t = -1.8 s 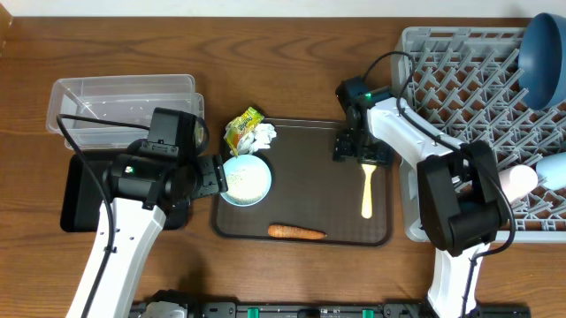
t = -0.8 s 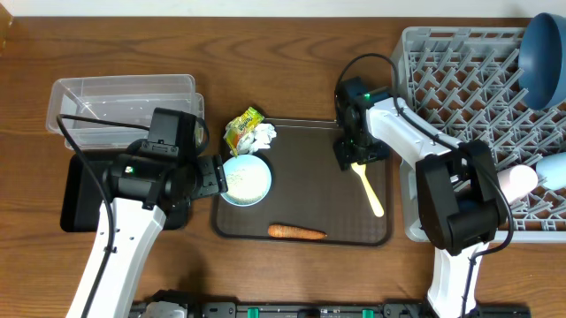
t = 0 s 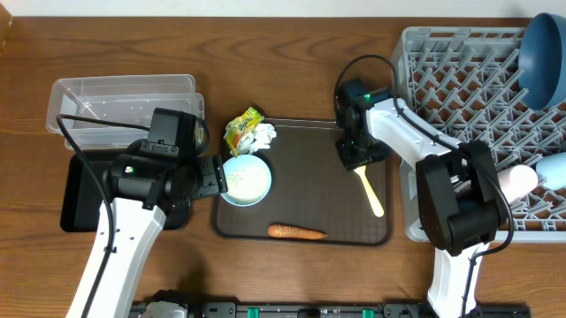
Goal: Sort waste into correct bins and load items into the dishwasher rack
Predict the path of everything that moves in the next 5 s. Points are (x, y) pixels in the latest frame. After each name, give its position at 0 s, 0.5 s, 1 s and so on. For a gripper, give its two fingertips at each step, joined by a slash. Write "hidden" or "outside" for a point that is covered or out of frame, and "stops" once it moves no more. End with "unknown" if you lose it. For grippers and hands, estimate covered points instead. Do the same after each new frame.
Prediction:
yellow plastic spoon: (365, 183) (365, 183) (365, 184) (363, 185) (382, 159) (433, 150) (425, 149) stops
robot's left gripper: (188, 183)/(221, 177) (188, 184)/(221, 177) (188, 184)/(221, 177) (188, 185)/(221, 178) (188, 185)/(221, 178) (188, 185)/(221, 178) (188, 185)/(221, 178) (188, 185)/(221, 178) (189, 180)/(222, 173) (225, 165)/(257, 166) (250, 175)/(280, 178)
robot's right gripper: (350, 167)/(365, 163) (351, 167)/(364, 164) (352, 167)/(362, 164) (350, 167)/(360, 165) (379, 132)/(390, 131) (427, 124)/(438, 124) (422, 135)/(422, 135) (423, 126)/(429, 126) (365, 128)/(378, 124) (344, 163)/(353, 161) (346, 171)/(355, 170)

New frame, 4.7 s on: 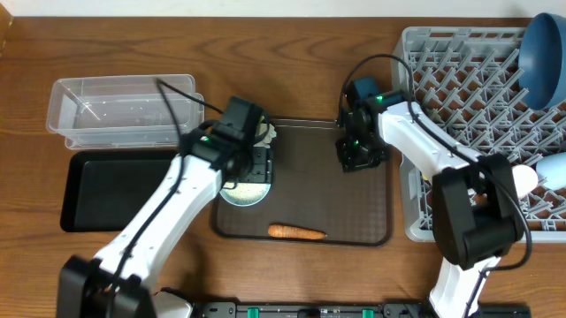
small light blue bowl: (245, 180) (245, 180) (245, 180) (244, 180) (239, 181) hidden (164, 174) (162, 173) (158, 169) (147, 164) (144, 163)
white rice: (245, 183) (245, 183) (245, 183) (245, 183) hidden hidden (163, 178) (158, 179) (154, 188) (148, 194) (147, 194)
robot's left gripper: (237, 167)/(268, 169) (258, 181)/(285, 185) (263, 185)/(278, 189) (272, 188)/(277, 189) (263, 191)/(264, 191) (246, 177)/(247, 177) (196, 165)/(197, 165) (175, 159)/(176, 159) (160, 158)/(160, 158) (138, 152)/(137, 152) (135, 152)/(134, 152)

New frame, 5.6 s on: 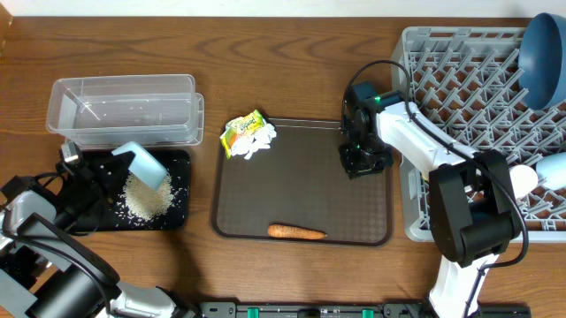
small light blue bowl: (141, 165) (141, 165) (144, 164) (165, 158) (200, 162) (238, 175) (265, 184) (276, 187) (281, 188) (283, 188) (292, 185)
robot's left gripper: (133, 154)/(132, 154) (131, 154)/(131, 153) (132, 155)/(132, 154) (151, 146)/(151, 146) (223, 157)/(223, 157) (274, 179)/(275, 179) (289, 193)/(291, 193) (287, 188)/(310, 196) (193, 191)/(220, 182) (170, 202)/(195, 186) (169, 204)/(194, 188)
robot's right gripper: (351, 176)/(360, 175) (351, 177)/(360, 175) (351, 177)/(360, 175) (351, 177)/(360, 176) (356, 179)/(358, 178) (369, 153)/(377, 153) (367, 149)/(380, 148) (364, 148)/(382, 147) (331, 152)/(350, 149) (303, 185)/(318, 181) (314, 183)/(314, 183)

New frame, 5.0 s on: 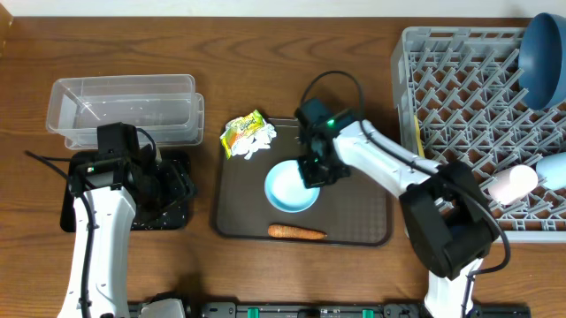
small light blue bowl: (292, 185) (377, 109) (482, 49) (481, 70) (480, 91) hidden hidden hidden hidden hidden hidden
robot's left gripper: (169, 204)/(194, 188) (169, 204)/(194, 188) (169, 204)/(194, 188) (169, 204)/(194, 188) (169, 204)/(194, 188) (169, 204)/(194, 188) (169, 204)/(195, 189) (186, 203)/(215, 194) (240, 208)/(271, 223) (261, 220)/(288, 240) (265, 220)/(292, 240)
robot's right gripper: (314, 183)/(314, 183) (410, 105)/(410, 105) (505, 76)/(505, 76) (524, 89)/(524, 89) (496, 102)/(496, 102) (453, 142)/(455, 142) (417, 142)/(428, 142) (382, 138)/(405, 136) (376, 141)/(400, 138) stops

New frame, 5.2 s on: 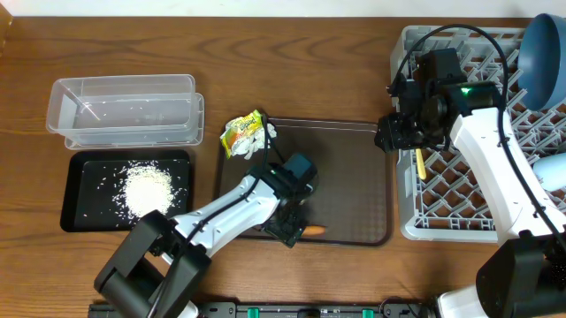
orange carrot: (295, 230) (293, 221) (289, 217) (254, 213) (190, 206) (127, 200) (112, 203) (112, 205) hidden (112, 205) (112, 205)
robot's left gripper: (266, 219)/(293, 239) (276, 218)/(291, 229) (280, 220)/(289, 226) (268, 205)/(275, 208) (180, 167)/(188, 166) (123, 194)/(128, 188) (114, 214)/(122, 202) (112, 216)/(125, 196) (158, 141)/(184, 129) (212, 144)/(239, 142) (219, 144)/(242, 143)

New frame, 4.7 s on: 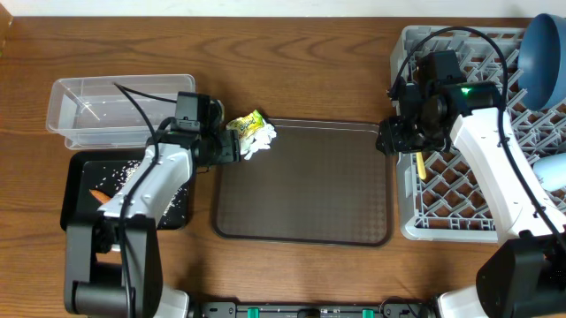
yellow-green snack wrapper: (241, 130) (241, 130) (202, 92) (175, 87) (169, 114) (167, 116) (167, 116) hidden hidden hidden (141, 108)
crumpled white napkin: (252, 140) (252, 140) (252, 140) (252, 140) (252, 140) (252, 140) (253, 142) (216, 110) (193, 89) hidden hidden
robot's left gripper: (215, 149)/(239, 147) (227, 144)/(235, 143) (218, 120)/(219, 119) (148, 104)/(161, 100) (181, 100)/(204, 97) (234, 133)/(257, 133) (246, 147)/(248, 147) (233, 120)/(234, 120) (152, 101)/(160, 99) (148, 106)/(178, 98) (190, 167)/(227, 164)
robot's right gripper: (378, 146)/(400, 144) (378, 148)/(400, 145) (380, 149)/(401, 147) (380, 149)/(402, 147) (380, 150)/(402, 148) (380, 150)/(402, 148) (381, 150)/(402, 148) (381, 151)/(402, 149) (381, 151)/(402, 149) (380, 150)/(403, 148) (375, 133)/(407, 133)

